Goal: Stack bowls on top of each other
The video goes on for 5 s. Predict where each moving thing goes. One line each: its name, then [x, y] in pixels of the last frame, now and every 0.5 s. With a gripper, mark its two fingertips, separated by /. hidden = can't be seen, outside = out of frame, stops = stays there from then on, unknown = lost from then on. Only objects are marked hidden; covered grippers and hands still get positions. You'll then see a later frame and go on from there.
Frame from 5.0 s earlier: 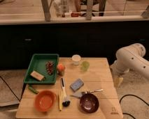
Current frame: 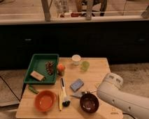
robot's right gripper: [112, 102]/[97, 87] [112, 101]/[96, 88] [111, 101]/[95, 89] [111, 100]/[94, 89] [111, 100]/[94, 89] [110, 99]/[93, 90] [110, 99]/[93, 90] [110, 99]/[93, 91] [110, 98]/[92, 91] [109, 98]/[92, 92] [110, 99]/[93, 93]

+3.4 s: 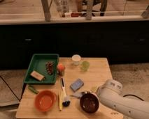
dark purple bowl: [89, 103] [89, 103] [89, 103] [89, 103] [89, 103] [89, 103] [89, 103] [89, 102] [89, 101] [89, 99] [89, 98]
robot's right gripper: [110, 99]/[93, 91] [110, 98]/[92, 91] [110, 98]/[92, 91] [110, 98]/[92, 93] [111, 101]/[93, 96] [109, 103]/[92, 100] [107, 105]/[90, 103] [107, 106]/[90, 105] [104, 106]/[91, 106] [100, 107]/[97, 106] [99, 106]/[98, 106]

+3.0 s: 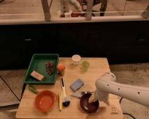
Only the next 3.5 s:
dark purple bowl: [89, 103] [89, 102] [89, 101] [89, 99] [89, 98] [89, 97] [89, 96] [89, 94]
robot's right gripper: [107, 105]/[90, 103] [107, 106]/[90, 105] [104, 106]/[91, 106] [100, 107]/[97, 106] [99, 106]/[98, 106] [100, 104]/[98, 104] [100, 102]/[99, 102] [99, 100]/[98, 99]

